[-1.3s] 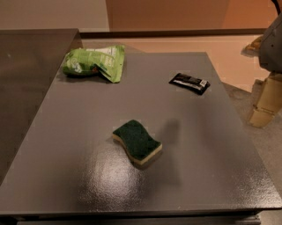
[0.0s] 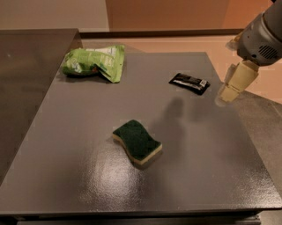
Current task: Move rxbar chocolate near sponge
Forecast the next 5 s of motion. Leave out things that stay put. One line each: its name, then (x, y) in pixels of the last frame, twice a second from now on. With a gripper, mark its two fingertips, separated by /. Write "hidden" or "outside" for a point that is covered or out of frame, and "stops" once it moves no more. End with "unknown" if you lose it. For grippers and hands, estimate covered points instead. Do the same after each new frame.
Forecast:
black rxbar chocolate bar: (189, 83) (189, 83) (189, 83) (189, 83) (189, 83) (189, 83) (189, 83) (189, 83) (189, 83) (188, 84) (185, 89)
robot gripper: (220, 103)/(227, 46) (212, 97)/(224, 47) (206, 95)/(221, 51) (202, 95)/(218, 56) (198, 97)/(214, 60) (194, 100)/(210, 65) (191, 97)/(204, 70) (188, 93)/(197, 75) (189, 89)/(195, 78) (190, 89)/(195, 78) (188, 93)/(192, 82)

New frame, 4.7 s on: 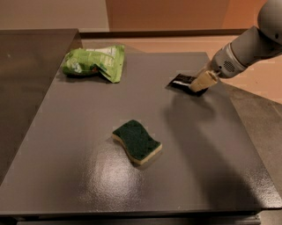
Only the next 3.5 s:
black rxbar chocolate bar: (188, 84) (183, 91) (178, 97) (173, 105) (167, 116) (163, 121) (160, 124) (158, 126)
robot gripper: (191, 89)/(195, 79) (187, 96)/(190, 84) (183, 102)/(186, 90) (178, 111)/(180, 97) (173, 122)/(173, 108) (169, 128)/(168, 112) (169, 135)/(166, 110) (171, 142)/(166, 105)

